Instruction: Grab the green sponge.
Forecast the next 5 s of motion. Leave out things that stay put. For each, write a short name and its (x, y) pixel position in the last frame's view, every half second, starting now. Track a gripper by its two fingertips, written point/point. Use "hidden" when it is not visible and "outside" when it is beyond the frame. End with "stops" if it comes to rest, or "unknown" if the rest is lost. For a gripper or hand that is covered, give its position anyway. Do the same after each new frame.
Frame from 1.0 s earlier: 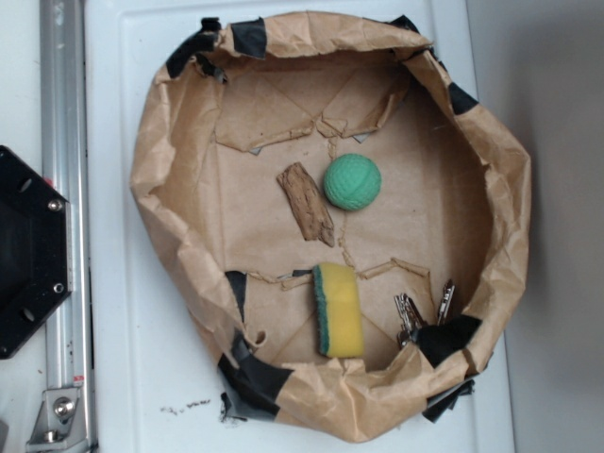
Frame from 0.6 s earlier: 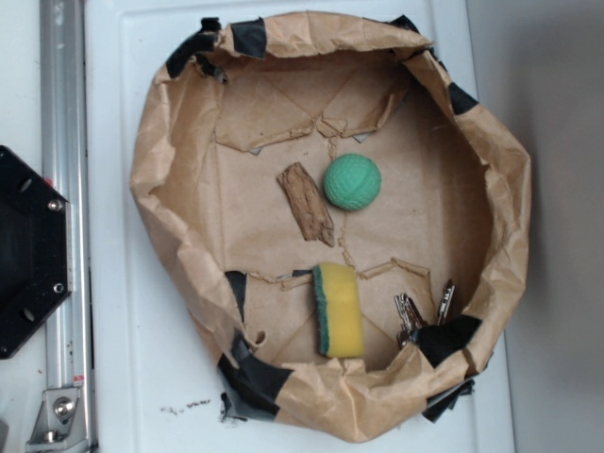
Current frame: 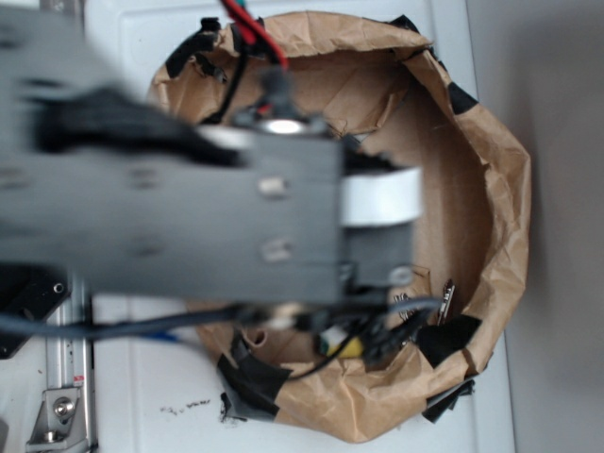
yellow and green sponge: (338, 310) (338, 310) (338, 310) (336, 310) hidden hidden hidden (343, 238) (361, 243) (353, 240) (343, 233)
black robot gripper: (274, 184)/(340, 316) (282, 205)/(364, 298) (300, 264)/(368, 347) (316, 267)/(359, 309) (311, 201)/(354, 258) (300, 195)/(342, 255) (307, 203)/(344, 260) (329, 210)/(362, 263) (344, 215)/(379, 269) (337, 213)/(371, 266) (330, 210)/(359, 257)

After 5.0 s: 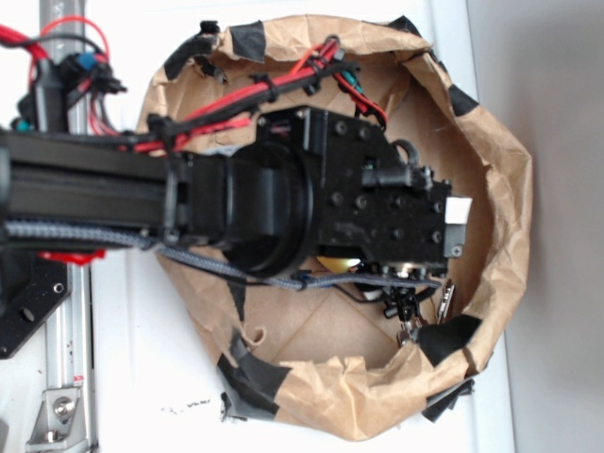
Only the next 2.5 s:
black robot gripper: (330, 210)/(359, 257) (328, 203)/(354, 249) (316, 179)/(335, 236) (311, 165)/(328, 226) (307, 151)/(321, 217) (310, 153)/(324, 219)

